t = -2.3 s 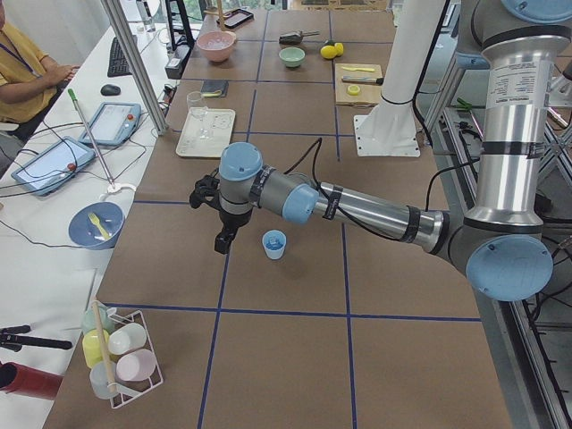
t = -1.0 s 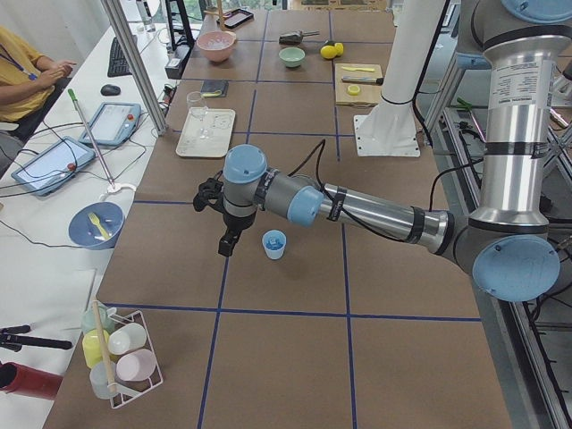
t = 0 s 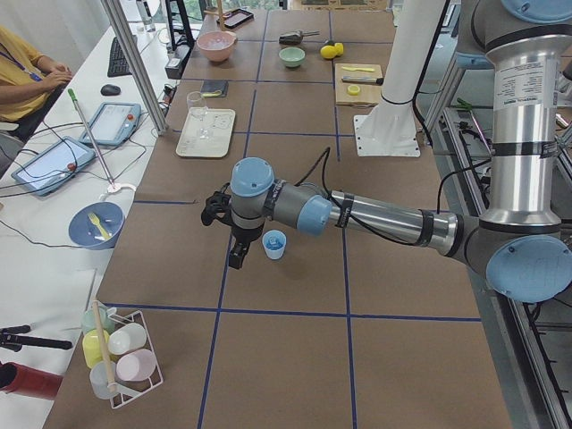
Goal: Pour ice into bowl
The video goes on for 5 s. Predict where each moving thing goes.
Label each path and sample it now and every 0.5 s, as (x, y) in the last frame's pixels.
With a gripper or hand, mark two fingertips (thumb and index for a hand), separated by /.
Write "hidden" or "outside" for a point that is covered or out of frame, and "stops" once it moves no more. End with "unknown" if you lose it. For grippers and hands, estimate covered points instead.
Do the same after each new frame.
green bowl: (291, 57) (291, 57) (291, 57) (291, 57) (291, 57) (291, 57) (291, 65) (290, 76) (287, 100) (284, 126) (282, 145)
hand on the left: (63, 73)/(71, 77) (60, 73)/(69, 77) (59, 71)/(69, 75) (59, 69)/(71, 73) (59, 72)/(71, 76) (59, 76)/(69, 80) (58, 77)/(66, 81) (56, 77)/(63, 81) (50, 72)/(58, 74) (44, 65)/(51, 66) (41, 61)/(48, 60)
robot's left gripper: (238, 265)/(251, 239) (240, 266)/(254, 240) (238, 263)/(253, 238) (237, 261)/(252, 236) (237, 260)/(252, 235) (236, 260)/(252, 235) (236, 260)/(252, 235) (236, 259)/(252, 235) (234, 256)/(251, 232) (234, 250)/(252, 227) (234, 243)/(253, 222)
robot's right gripper: (281, 12)/(280, 6) (283, 13)/(282, 7) (288, 23)/(287, 18) (292, 43)/(291, 37) (294, 56)/(294, 49) (294, 61)/(294, 57) (293, 59)/(293, 58) (292, 74)/(292, 74) (296, 108)/(296, 108) (291, 133)/(292, 132) (287, 146)/(288, 146)

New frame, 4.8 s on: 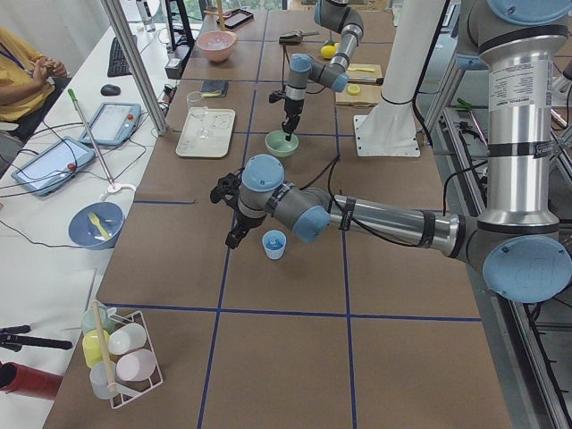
robot's left gripper: (235, 244)/(254, 223) (233, 242)/(252, 220) (235, 235)/(253, 214) (254, 249)/(266, 227) (282, 263)/(293, 241) (290, 266)/(303, 245) (287, 261)/(298, 240) (276, 260)/(286, 239) (274, 255)/(284, 234) (271, 261)/(278, 240) (270, 257)/(276, 236)
robot's right gripper: (287, 144)/(288, 144) (286, 146)/(291, 142) (278, 93)/(289, 92) (270, 57)/(279, 55) (268, 49)/(277, 46) stops

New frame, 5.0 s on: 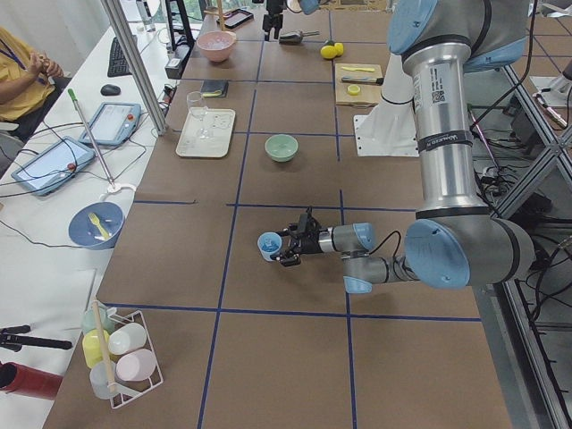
light blue cup: (270, 246) (270, 244) (270, 243) (266, 245) (263, 243) (262, 214) (266, 181) (270, 151) (272, 145) stops
hand on the left: (33, 55)/(42, 55) (34, 56)/(42, 56) (34, 56)/(43, 56) (34, 56)/(43, 57) (35, 56)/(44, 58) (39, 56)/(50, 58) (40, 57)/(51, 59) (38, 55)/(49, 57) (15, 37)/(23, 39) (7, 30)/(16, 32) (7, 28)/(15, 30)
hand on the right: (50, 62)/(58, 67) (50, 62)/(59, 67) (50, 62)/(59, 68) (50, 61)/(58, 66) (50, 60)/(58, 65) (53, 58)/(62, 63) (54, 58)/(63, 63) (56, 58)/(65, 63) (63, 60)/(69, 63) stops
robot's left gripper: (271, 257)/(277, 236) (266, 256)/(271, 235) (265, 256)/(270, 235) (259, 257)/(264, 238) (257, 255)/(260, 240) (253, 220)/(260, 208) (256, 175)/(266, 168) (261, 149)/(273, 149) (265, 137)/(275, 144) (264, 135)/(272, 147) (263, 135)/(268, 150)

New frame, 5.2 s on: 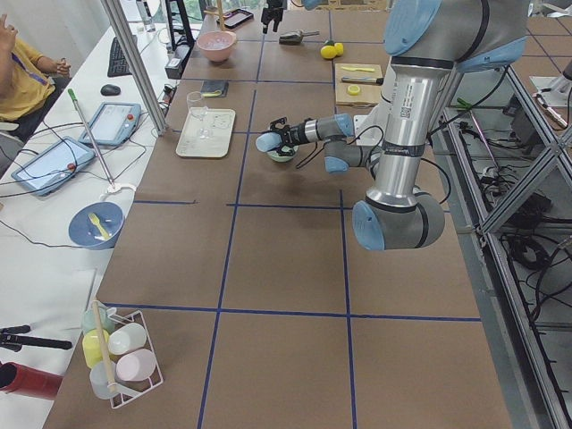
light blue cup: (268, 142) (269, 141) (272, 147) (274, 154) (275, 164) (273, 179) (273, 199) (273, 217) (273, 235) (273, 241) (275, 242)
hand on the left: (6, 27)/(14, 29) (47, 66)/(56, 70) (48, 66)/(57, 69) (44, 62)/(53, 63) (41, 59)/(50, 60) (40, 59)/(48, 60) (37, 59)/(46, 60) (34, 57)/(43, 59) stops
hand on the right: (63, 61)/(70, 65) (57, 62)/(65, 67) (56, 60)/(64, 65) (55, 58)/(64, 63) (54, 58)/(63, 62) (54, 59)/(63, 64) (53, 60)/(62, 65) (50, 59)/(60, 65) stops
robot's left gripper: (263, 134)/(267, 150) (265, 133)/(268, 149) (264, 131)/(269, 146) (265, 148)/(274, 156) (268, 163)/(277, 161) (267, 182)/(272, 173) (266, 215)/(269, 201) (265, 241)/(267, 227) (265, 247)/(267, 232) (266, 250)/(268, 235) (267, 251)/(269, 236)
robot's right gripper: (265, 39)/(274, 37) (266, 39)/(275, 37) (266, 43)/(275, 41) (269, 53)/(277, 50) stops

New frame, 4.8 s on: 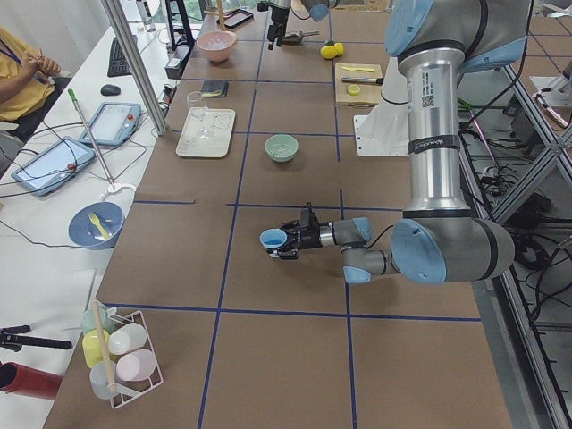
hand on the left: (30, 55)/(39, 59) (33, 56)/(42, 60) (33, 56)/(42, 60) (32, 56)/(42, 59) (38, 60)/(48, 63) (47, 67)/(56, 70) (51, 71)/(60, 74) stops
robot's left gripper: (267, 251)/(269, 236) (270, 255)/(273, 235) (282, 262)/(288, 242) (298, 261)/(309, 242) (306, 275)/(322, 259) (289, 293)/(306, 276) (249, 293)/(266, 272) (218, 263)/(233, 240) (216, 250)/(229, 225) (219, 250)/(231, 225) (222, 251)/(233, 226)
robot's right gripper: (270, 55)/(278, 52) (270, 55)/(278, 52) (270, 55)/(278, 52) (270, 55)/(278, 52) (274, 57)/(281, 54) (278, 67)/(285, 64) (287, 89)/(294, 85) (284, 119)/(293, 112) (280, 136)/(289, 128) (279, 145)/(288, 138) (283, 144)/(285, 143)

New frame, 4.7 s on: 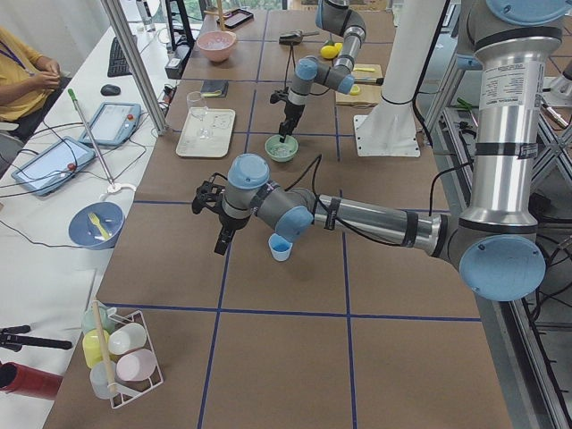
green bowl: (282, 147) (276, 139) (277, 107) (279, 73) (284, 65) (289, 59) stops
robot's left gripper: (220, 251)/(232, 226) (224, 253)/(234, 227) (224, 253)/(235, 228) (224, 252)/(236, 226) (225, 251)/(236, 225) (225, 250)/(236, 225) (225, 249)/(236, 224) (225, 249)/(236, 224) (226, 251)/(237, 226) (229, 257)/(241, 232) (246, 275)/(258, 248)
robot's right gripper: (281, 146)/(287, 141) (283, 140)/(283, 140) (280, 103)/(280, 103) (281, 72)/(281, 72) (286, 59)/(286, 59) (290, 59)/(290, 59) (290, 60)/(290, 60) (290, 60)/(291, 58) (285, 46)/(288, 42) (285, 26)/(286, 20) (285, 11)/(284, 5)

